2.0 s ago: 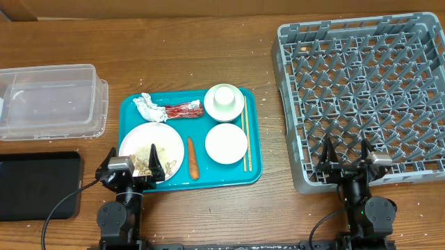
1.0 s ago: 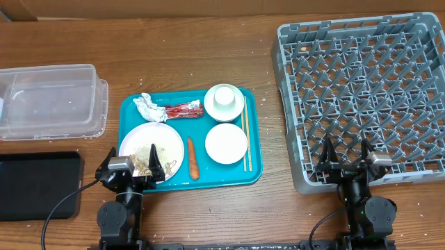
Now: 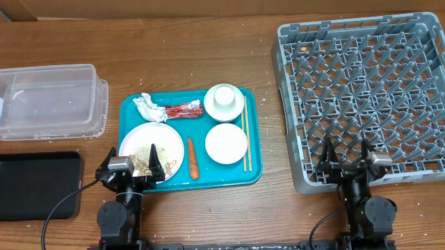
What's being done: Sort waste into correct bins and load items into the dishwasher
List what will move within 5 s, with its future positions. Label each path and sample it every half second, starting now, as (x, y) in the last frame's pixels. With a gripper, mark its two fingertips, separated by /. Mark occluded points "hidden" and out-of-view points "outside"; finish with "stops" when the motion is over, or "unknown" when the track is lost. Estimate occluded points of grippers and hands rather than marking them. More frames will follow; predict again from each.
robot's left gripper: (116, 149)/(152, 145) (116, 149)/(152, 145) (116, 149)/(152, 145) (116, 149)/(152, 145) (116, 149)/(152, 145) (116, 149)/(152, 145) (158, 150)/(179, 154) (173, 152)/(188, 163) (156, 138)/(185, 132) (131, 142)/(166, 126) (150, 145)/(184, 136)

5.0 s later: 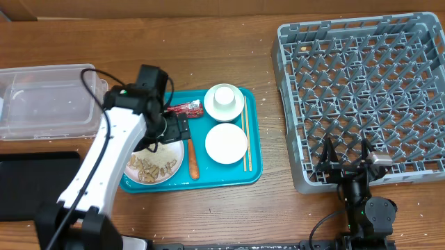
large white plate: (152, 153) (152, 153) (152, 153) (152, 153) (152, 153) (152, 153) (148, 149) (140, 148) (128, 152) (89, 155) (59, 156)
rice and peanut scraps: (152, 163) (152, 163) (152, 163) (152, 163) (152, 163) (152, 163) (148, 159) (140, 159) (129, 163) (93, 166) (65, 169)
robot's left gripper: (150, 145)/(184, 136) (156, 143)/(188, 137) (165, 138)/(185, 133) (173, 135)/(193, 131) (172, 134)/(191, 129) (175, 136)/(187, 133) (177, 138)/(178, 138) (172, 142)/(172, 142) (166, 143)/(166, 143) (114, 139)/(114, 139) (76, 129)/(76, 128)

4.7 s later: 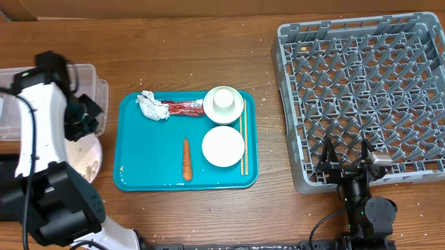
large white plate: (67, 156) (52, 157) (37, 170) (30, 171) (23, 168) (25, 162) (37, 145) (92, 143) (137, 145) (143, 148) (152, 151)
rice and peanut scraps: (73, 167) (59, 170) (46, 186) (46, 193) stops
robot's left gripper: (94, 132)/(94, 131) (65, 125)/(65, 125) (38, 139)/(38, 139) (18, 137)/(18, 137) outside outside (3, 132)/(3, 132) (103, 113)/(103, 113) (168, 130)/(170, 130) (170, 140)/(172, 139) (173, 145)/(175, 144)

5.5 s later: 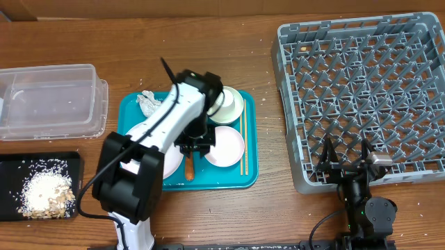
orange carrot: (189, 160) (189, 160) (189, 160) (189, 160) (189, 160) (188, 160) (187, 158) (182, 148) (89, 161) (39, 173) (49, 178)
robot's left gripper: (191, 157)/(200, 157) (178, 156)/(186, 155) (184, 170)/(196, 168) (183, 164)/(196, 162) (185, 165)/(199, 163) (183, 164)/(198, 163) (187, 164)/(193, 164) (180, 153)/(186, 152) (56, 148)/(62, 142) (45, 176)/(47, 170) (47, 193)/(52, 184)

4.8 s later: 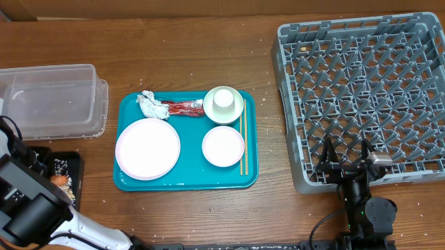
crumpled white napkin: (152, 106) (152, 106) (152, 106) (152, 106) (152, 107) (153, 107) (153, 108) (148, 90) (106, 93) (66, 107) (67, 106)
robot's left gripper: (51, 185)/(53, 179) (39, 207)/(53, 180) (40, 164)/(52, 134) (129, 98)/(157, 83) (130, 104)/(155, 98) (138, 108)/(161, 102) (149, 112)/(153, 111) (144, 88)/(144, 88) (64, 71)/(64, 71) (42, 106)/(69, 78) (138, 91)/(168, 73)

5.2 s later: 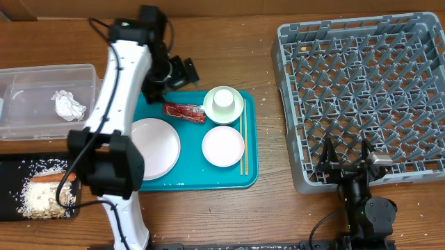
red wrapper: (184, 112) (184, 112) (185, 112) (187, 114) (151, 103) (89, 85) (69, 85) (77, 98) hidden hidden hidden
robot's left gripper: (165, 100)/(196, 84) (172, 117)/(197, 99) (175, 118)/(195, 102) (179, 119)/(192, 109) (164, 102)/(164, 102) (84, 69)/(85, 68) (19, 109)/(39, 78) (69, 83)/(93, 58) (145, 83)/(177, 72) (125, 111)/(165, 102) (72, 135)/(107, 110)

